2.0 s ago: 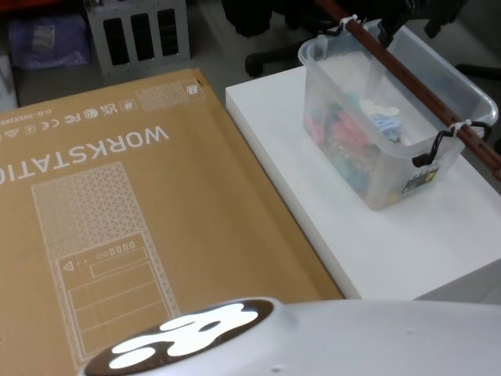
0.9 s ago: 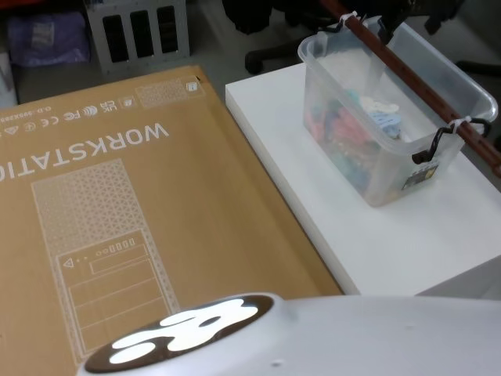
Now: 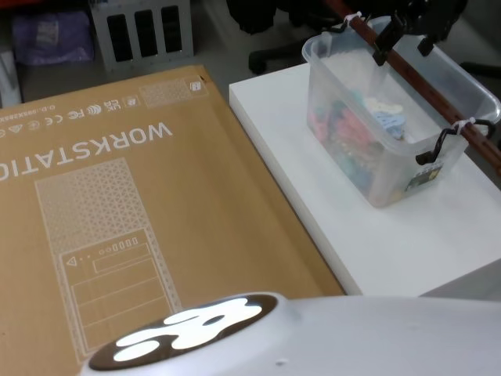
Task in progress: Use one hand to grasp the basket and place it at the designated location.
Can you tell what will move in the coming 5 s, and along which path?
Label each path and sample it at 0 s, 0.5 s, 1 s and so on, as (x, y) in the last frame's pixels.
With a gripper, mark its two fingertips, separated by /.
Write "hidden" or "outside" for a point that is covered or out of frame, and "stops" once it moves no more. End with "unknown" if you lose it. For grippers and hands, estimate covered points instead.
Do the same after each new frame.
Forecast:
clear plastic basket with brown handle: (395, 112) (395, 112) (395, 112) (396, 112) (400, 110) (398, 105) (396, 91) (388, 72) (369, 61) (335, 71) (299, 99)
robot's right gripper: (407, 82)/(380, 41) (407, 95)/(381, 58) (409, 102)/(383, 66) (404, 92)/(387, 68) (400, 77)/(394, 68) (401, 74)/(395, 64) (403, 59)/(396, 49) (400, 31)/(392, 21) (383, 14)/(372, 4) (353, 21)/(339, 12) (313, 56)/(297, 50)

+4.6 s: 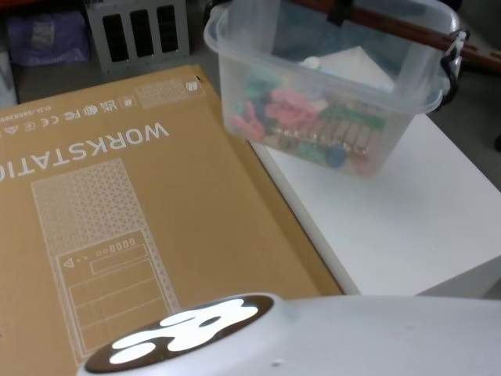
clear plastic basket with brown handle: (327, 74) (292, 105) (257, 137) (229, 166) (202, 196) (197, 212) (192, 228) (192, 236) (196, 238) (203, 241) (200, 234)
robot's right gripper: (346, 27)/(331, 19) (306, 64)/(289, 60) (270, 111)/(253, 110) (240, 142)/(223, 143) (220, 170)/(204, 171) (208, 196)/(191, 198) (204, 213)/(188, 214) (205, 219)/(190, 222) (208, 224)/(193, 226) (211, 229)/(196, 232) (216, 222)/(181, 226)

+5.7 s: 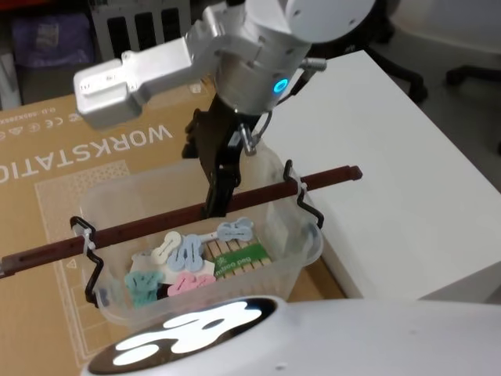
clear plastic basket with brown handle: (200, 236) (200, 236) (200, 236) (200, 236) (200, 236) (200, 236) (200, 236) (198, 234) (194, 227) (193, 219) (191, 209)
robot's right gripper: (229, 190)/(164, 191) (231, 162)/(164, 156) (234, 152)/(166, 142) (228, 173)/(162, 169) (228, 193)/(165, 195) (231, 206)/(171, 211) (233, 213)/(173, 220) (229, 212)/(175, 218) (215, 209)/(187, 211) (204, 201)/(188, 201) (204, 189)/(188, 189)

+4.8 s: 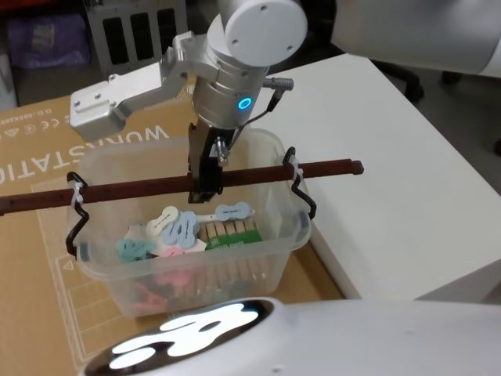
clear plastic basket with brown handle: (193, 217) (188, 197) (210, 153) (238, 109) (289, 65) (336, 42) (371, 41) (398, 45) (389, 67) (384, 86) (384, 94)
robot's right gripper: (205, 196)/(189, 195) (205, 171)/(188, 169) (219, 123)/(202, 118) (252, 72)/(237, 64) (294, 29)/(281, 18) outside outside (401, 9)/outside (390, 40)/(384, 29) (384, 60)/(378, 49) (382, 66)/(376, 55)

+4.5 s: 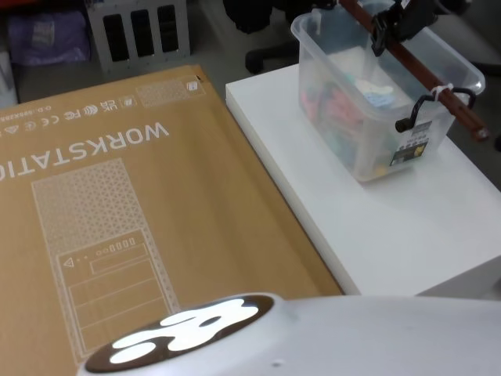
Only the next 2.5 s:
clear plastic basket with brown handle: (384, 86) (384, 94) (385, 100) stops
robot's right gripper: (384, 60)/(378, 49) (382, 66)/(376, 55) (382, 75)/(377, 64) (384, 71)/(376, 54) (395, 62)/(376, 23) (404, 35)/outside

